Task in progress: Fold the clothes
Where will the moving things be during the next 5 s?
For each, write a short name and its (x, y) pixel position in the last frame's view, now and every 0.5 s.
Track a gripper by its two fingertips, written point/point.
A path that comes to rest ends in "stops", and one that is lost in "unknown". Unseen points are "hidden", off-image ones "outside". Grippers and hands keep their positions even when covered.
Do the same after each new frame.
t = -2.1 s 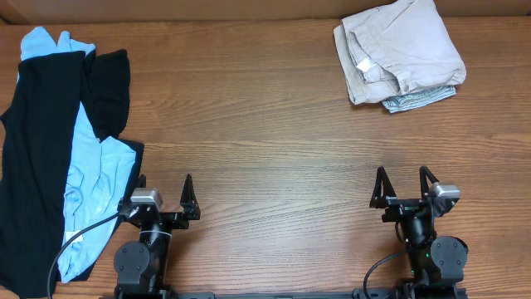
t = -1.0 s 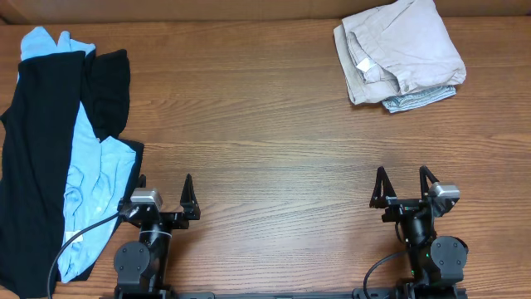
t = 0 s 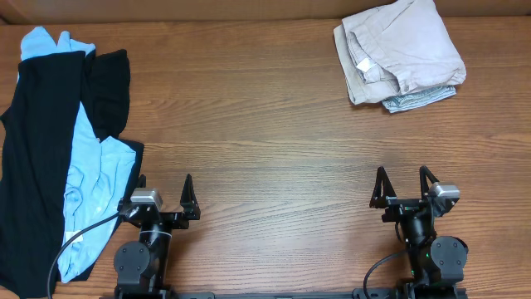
robot's left gripper: (145, 177)/(187, 176) (145, 177)/(187, 176) (141, 173)/(187, 174) (133, 156)/(183, 158) (132, 101)/(184, 108) (139, 100)/(183, 106) (26, 139)/(71, 123) (38, 163)/(73, 148) (46, 160)/(69, 151) (49, 161)/(72, 153) (65, 157)/(66, 157)
robot's right gripper: (381, 169)/(421, 168) (377, 170)/(416, 166) (376, 169)/(418, 161) (388, 166)/(434, 156) (361, 122)/(399, 113) (320, 127)/(336, 110) (343, 124)/(359, 134) (351, 122)/(369, 134) (351, 120)/(369, 132) stops

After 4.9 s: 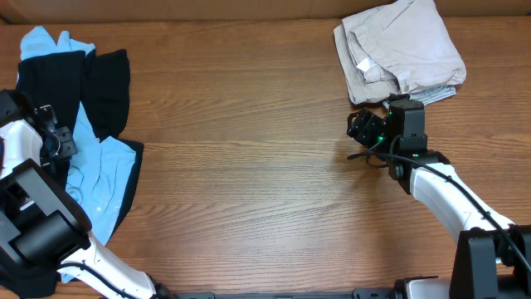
black t-shirt: (38, 164) (32, 158) (78, 131) (218, 127) (255, 138) (262, 144) (265, 145) (265, 145) (265, 146) (263, 138) (244, 105)
robot's left gripper: (61, 157)/(67, 155) (50, 141)/(50, 141) (106, 79)/(106, 79) (262, 83)/(262, 83) (248, 91)/(289, 105) (187, 97)/(231, 102) (166, 145)/(211, 140) (191, 176)/(227, 172) (203, 179)/(223, 177) (213, 140)/(213, 140) (198, 58)/(198, 58)
robot's right gripper: (351, 117)/(370, 130) (350, 115)/(370, 128) (367, 127)/(391, 137) (407, 151)/(437, 162) (417, 151)/(450, 164) (406, 145)/(441, 160) (395, 138)/(430, 153) (393, 139)/(428, 154) (393, 138)/(428, 153) (393, 140)/(427, 154) (350, 136)/(381, 144)

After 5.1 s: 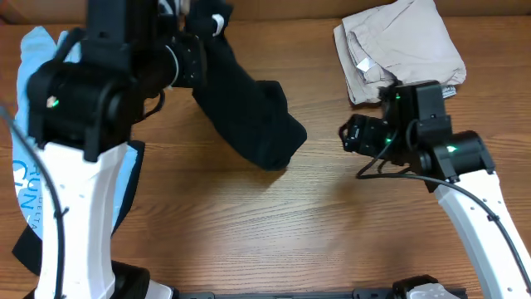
black t-shirt: (239, 98) (225, 99) (222, 149) (222, 149) (222, 149) (222, 149) (221, 123) (216, 88) (201, 107) (199, 109) (202, 111)
robot's left gripper: (195, 46)/(196, 46) (180, 27)/(194, 28) (184, 64)/(185, 64) (188, 86)/(218, 89) (215, 111)/(237, 121) (224, 126)/(224, 127) (218, 58)/(218, 58) (181, 24)/(181, 24) (168, 23)/(169, 23) (163, 27)/(164, 27) (148, 25)/(148, 25)
robot's right gripper: (340, 132)/(371, 139) (300, 141)/(330, 139) (300, 147)/(330, 146) (322, 144)/(356, 147) (340, 138)/(375, 141) (340, 137)/(374, 140) (330, 135)/(362, 138) (299, 129)/(326, 129) (277, 156)/(303, 159) (257, 164)/(280, 170) (291, 170)/(291, 170)

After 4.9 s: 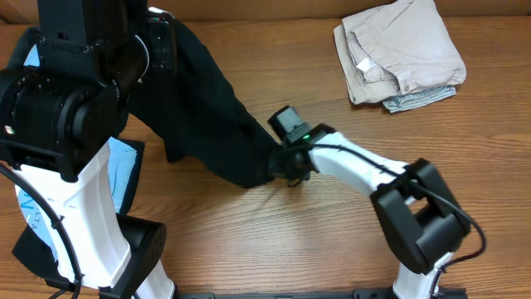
black t-shirt: (197, 111) (222, 111) (249, 128) (264, 151) (271, 153) (277, 156) (279, 156) (279, 156) (279, 156) (287, 154) (292, 155)
robot's left gripper: (153, 25)/(153, 25) (132, 28)/(132, 28) (152, 37)/(152, 37) (158, 85)/(160, 85) (133, 85)/(183, 82) (217, 144)/(261, 154) (227, 195)/(266, 204) (232, 199)/(253, 202) (231, 181)/(232, 181) (179, 149)/(179, 149) (166, 119)/(166, 119)
robot's right gripper: (276, 173)/(276, 173) (380, 144)/(380, 144) (419, 172)/(419, 172) (400, 145)/(400, 145) (381, 120)/(382, 120) (381, 122)/(381, 122) (381, 123)/(382, 123) (381, 123)/(382, 123) (381, 123)/(382, 123) (381, 125)/(382, 126) (384, 145)/(384, 145)

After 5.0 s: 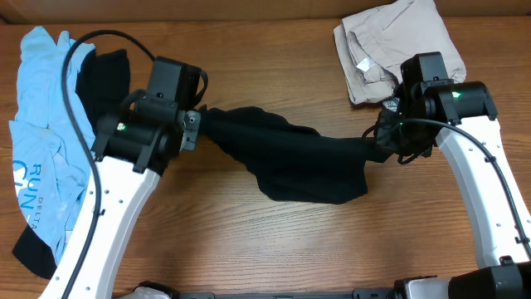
black t-shirt: (292, 155) (280, 156) (280, 156) (280, 156) (280, 156) (281, 154) (282, 145) (284, 135) (262, 116) (190, 134) (223, 181)
robot's left gripper: (166, 119)/(166, 119) (211, 133)/(212, 134) (201, 135)/(233, 143) (194, 154)/(227, 164) (202, 166)/(223, 174) (209, 175)/(211, 176) (212, 165)/(212, 165) (206, 76)/(207, 76) (116, 17)/(116, 17) outside outside
robot's right gripper: (384, 145)/(384, 145) (382, 133)/(382, 133) (382, 133)/(382, 133) (382, 133)/(382, 133) (382, 133)/(382, 133) (382, 133)/(383, 133) (382, 129)/(382, 129) (385, 126)/(385, 126) (420, 92)/(420, 92) (476, 139)/(476, 139) (443, 137)/(443, 137)

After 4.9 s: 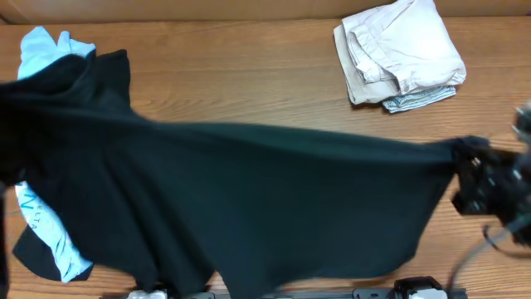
black t-shirt: (219, 188) (239, 154) (255, 129) (258, 140) (260, 133) (237, 139) (196, 160) (210, 149) (237, 133) (247, 151) (247, 153)
robot's left gripper: outside (75, 28)/(76, 28) (128, 41)/(128, 41) (161, 83)/(161, 83) (164, 89)/(164, 89) (46, 43)/(47, 43) outside outside (69, 40)/(69, 40) (145, 95)/(145, 95) (158, 125)/(158, 125)
robot's right gripper: (456, 148)/(456, 148) (388, 81)/(388, 81) (366, 71)/(369, 71) (364, 100)/(366, 100) (369, 87)/(369, 87) (422, 73)/(422, 73) (449, 143)/(449, 143) (406, 105)/(406, 105) (354, 68)/(355, 69) (352, 82)/(352, 82) (354, 99)/(354, 99)

